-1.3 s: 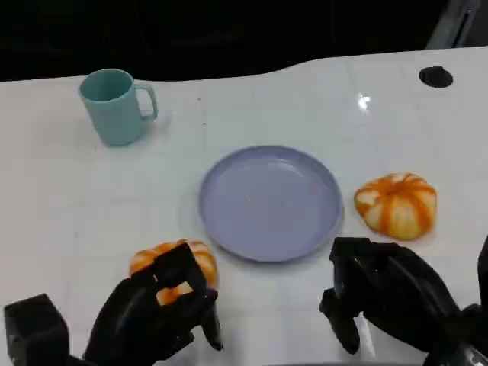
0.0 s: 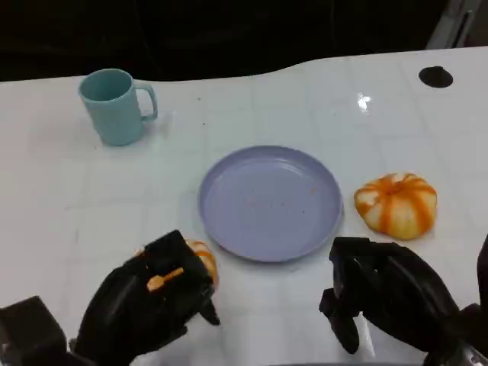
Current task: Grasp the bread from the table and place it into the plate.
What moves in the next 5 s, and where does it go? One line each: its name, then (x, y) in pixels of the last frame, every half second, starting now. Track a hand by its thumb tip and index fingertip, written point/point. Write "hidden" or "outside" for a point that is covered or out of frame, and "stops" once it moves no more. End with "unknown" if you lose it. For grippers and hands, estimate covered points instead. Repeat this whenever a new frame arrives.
orange striped bread roll: (173, 277) (173, 277) (173, 277) (173, 277) (172, 272) (164, 248) (167, 223) (211, 192) (246, 177) (252, 191) (245, 207)
left black robot hand: (213, 288)/(210, 283) (196, 303)/(210, 224) (180, 307)/(202, 211) (173, 309)/(196, 228) (169, 306)/(188, 241) (167, 282)/(177, 222) (173, 256)/(177, 201) (212, 226)/(222, 171) (241, 209)/(258, 155) (246, 217)/(269, 156) (241, 232)/(263, 166)

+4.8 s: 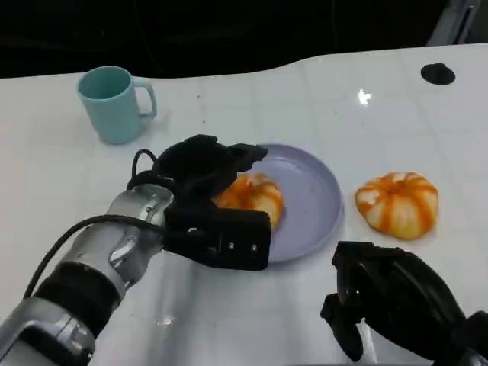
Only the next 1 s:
left black robot hand: (243, 226)/(268, 151) (238, 240)/(256, 188) (232, 253)/(245, 225)

